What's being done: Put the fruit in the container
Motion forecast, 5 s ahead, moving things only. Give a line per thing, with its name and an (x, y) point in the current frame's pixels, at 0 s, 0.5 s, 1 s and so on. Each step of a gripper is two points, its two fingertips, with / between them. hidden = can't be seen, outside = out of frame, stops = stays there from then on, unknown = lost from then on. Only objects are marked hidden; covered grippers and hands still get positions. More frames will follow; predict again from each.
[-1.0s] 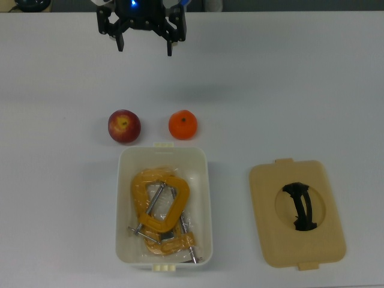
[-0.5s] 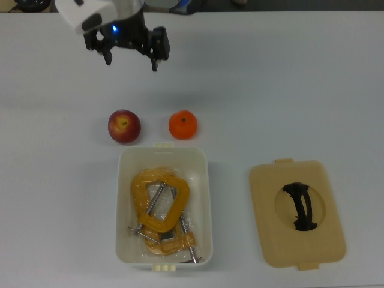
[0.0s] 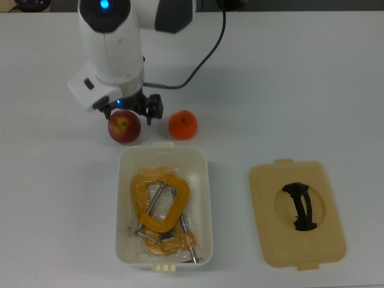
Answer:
red apple: (124, 127) (128, 126) (131, 123) (129, 120) (131, 123) (150, 167) (151, 192) (145, 178) (143, 186) stops
gripper: (110, 116)/(148, 121) (113, 131)/(148, 135) (111, 127)/(146, 132) (114, 113)/(145, 118) (105, 103)/(141, 110) (130, 160)/(169, 166) (136, 170)/(177, 181) (153, 136)/(192, 138) (159, 126)/(194, 124) (166, 126)/(198, 122) (164, 126)/(193, 124)

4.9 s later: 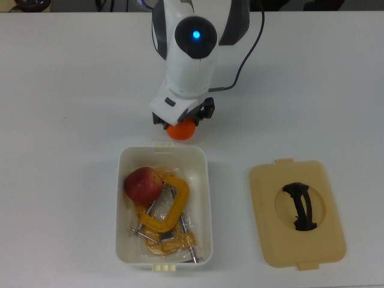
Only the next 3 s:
orange: (181, 125) (172, 137) (181, 183) (186, 206) (190, 218) stops
gripper: (167, 127)/(195, 124) (153, 136)/(188, 135) (164, 182)/(199, 183) (155, 170)/(196, 174) (149, 100)/(189, 107) (147, 46)/(190, 54) (149, 42)/(193, 49)

